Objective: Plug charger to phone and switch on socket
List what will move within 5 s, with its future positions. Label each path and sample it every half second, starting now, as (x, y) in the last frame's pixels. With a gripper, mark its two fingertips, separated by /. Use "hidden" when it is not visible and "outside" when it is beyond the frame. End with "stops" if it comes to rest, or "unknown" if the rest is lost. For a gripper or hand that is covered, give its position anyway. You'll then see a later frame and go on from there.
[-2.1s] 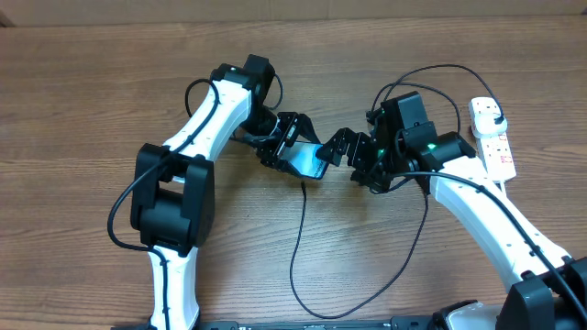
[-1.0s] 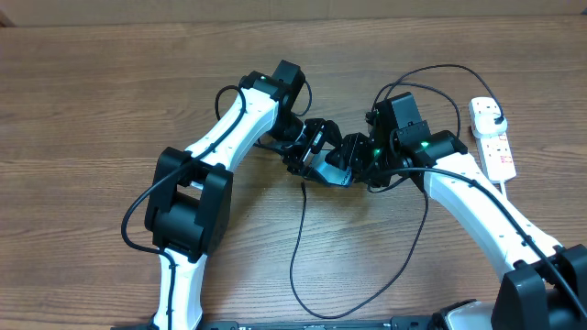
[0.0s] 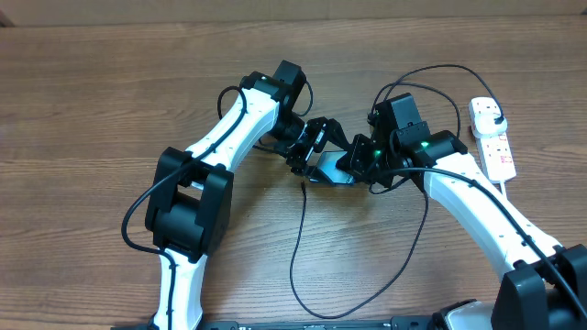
blue-screen smartphone: (334, 167) (335, 167) (341, 164) (348, 155) (344, 139) (327, 123) (312, 117) stops
robot's left gripper: (336, 181)/(350, 152) (336, 181)/(350, 152) (326, 183)/(348, 144) (291, 161)/(310, 121) (273, 151)/(296, 110) (268, 141)/(287, 97) (282, 136)/(297, 91) (289, 138)/(303, 93) (294, 139)/(306, 93) (296, 135)/(305, 95) (298, 126)/(304, 103)
robot's right gripper: (339, 166)/(342, 168) (341, 167)/(341, 167) (347, 167)/(347, 167) (356, 156)/(356, 156) (353, 132)/(353, 132) (342, 122)/(342, 122) (317, 117)/(317, 117) stops

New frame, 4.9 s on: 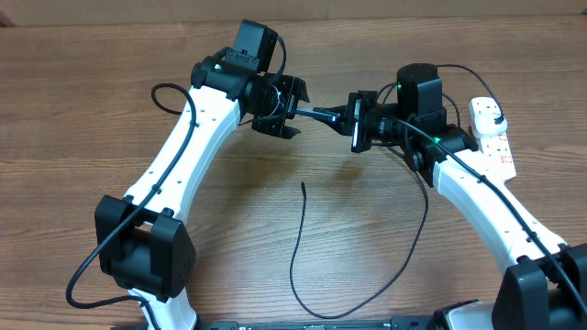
blue-screen smartphone: (314, 114) (314, 113) (314, 112) (314, 112) (315, 113) (316, 115) (283, 114) (254, 116) (245, 118) (215, 110) (196, 108)
robot's left gripper: (297, 129)/(304, 101) (299, 121)/(303, 107) (301, 114)/(302, 109) (301, 113)/(302, 110) (302, 114)/(302, 112) (301, 115)/(301, 114) (275, 110)/(276, 109) (248, 103)/(248, 102) (267, 104)/(267, 103) (227, 88)/(227, 87) (209, 86)/(209, 86)
robot's right gripper: (315, 115)/(315, 115) (315, 115)/(315, 116) (315, 116)/(315, 116) (315, 115)/(315, 116) (315, 113)/(314, 119) (315, 100)/(313, 132) (315, 90)/(313, 140) (312, 92)/(316, 138) (306, 100)/(319, 128) (307, 102)/(325, 127) (310, 111)/(346, 129)

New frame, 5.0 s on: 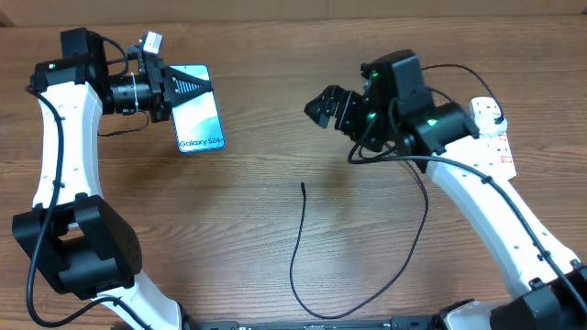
blue-screen smartphone: (196, 108) (196, 108) (196, 108) (196, 108) (196, 108) (196, 108) (196, 108) (196, 109) (196, 110) (194, 99) (190, 80)
black charger cable: (409, 169) (409, 169) (409, 169) (409, 169) (409, 169) (409, 169) (409, 169) (409, 169) (409, 169) (403, 169) (392, 169)
robot's left gripper: (209, 86)/(209, 86) (209, 87)/(209, 86) (209, 87)/(209, 86) (209, 87)/(209, 86) (209, 86)/(209, 86) (209, 86)/(209, 86) (209, 87)/(209, 86) (209, 87)/(210, 87) (209, 88)/(209, 88) (209, 82)/(209, 82) (205, 57)/(205, 56)
robot's right gripper: (310, 111)/(346, 129) (314, 151)/(358, 161) (296, 186)/(338, 189) (296, 196)/(338, 197) (285, 202)/(326, 201) (285, 198)/(322, 196) (296, 193)/(319, 193) (302, 196)/(315, 195) (306, 197)/(306, 197) (314, 178)/(314, 178) (276, 153)/(276, 153)

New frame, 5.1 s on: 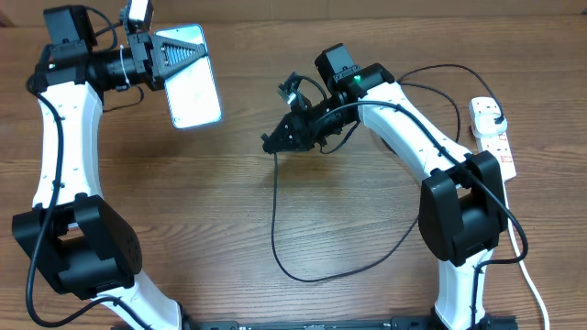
blue-screen smartphone: (189, 76) (182, 40) (175, 16) (195, 7) (199, 6) stops
black charger cable: (390, 169) (378, 163) (367, 154) (362, 150) stops
robot's left gripper: (204, 51)/(203, 50) (191, 16)/(191, 15) outside outside stops
robot's right gripper: (267, 148)/(267, 148) (251, 124)/(251, 124) (237, 85)/(237, 85) (233, 70)/(233, 70) (232, 65)/(232, 65) (231, 62)/(231, 62) (228, 63)/(228, 63) (227, 63)/(227, 63) (228, 58)/(228, 58) (232, 55)/(232, 55) (233, 54)/(233, 55)

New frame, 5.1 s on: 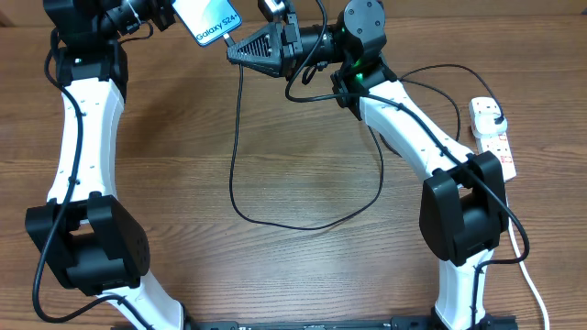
blue-screen smartphone: (199, 3) (199, 2) (201, 2) (202, 5) (203, 9) (205, 13) (205, 16) (206, 21) (194, 29) (199, 45) (220, 81)
black charger cable: (360, 147) (359, 147) (358, 147) (358, 148) (358, 149) (358, 149) (358, 150) (356, 150) (350, 150) (349, 154) (354, 165)
robot's left gripper: outside outside outside outside outside outside outside outside outside outside (211, 37)/(211, 36)
robot's right gripper: (233, 54)/(233, 54) (232, 54)/(232, 54) (230, 55)/(230, 56) (230, 56)/(230, 56) (231, 61)/(231, 61) (230, 67)/(230, 67) (229, 71)/(229, 71) (228, 66)/(229, 69) (243, 34)/(242, 57) (286, 70)/(302, 105) (323, 123)/(357, 144)

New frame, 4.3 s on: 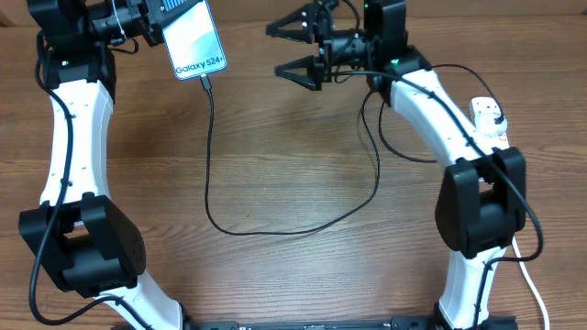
blue-screen smartphone: (191, 31) (212, 67) (233, 103) (254, 139) (274, 161) (281, 165) (282, 169) (282, 173) (282, 170) stops
black charger cable: (348, 149) (352, 160) (356, 171) (361, 182) (367, 185) stops
robot's left gripper: outside (204, 10)/(204, 10) (226, 79)/(226, 79) (259, 124)/(260, 124) (276, 146)/(277, 146) (284, 150)/(284, 149) (283, 155)/(283, 154) (283, 158)/(283, 158) (285, 154)/(285, 154) (281, 155)/(288, 153) (280, 155)/(290, 152)
robot's right gripper: (271, 36)/(278, 71) (308, 112)/(338, 138) (328, 124)/(363, 143) (324, 119)/(358, 139) (323, 114)/(358, 134) stops

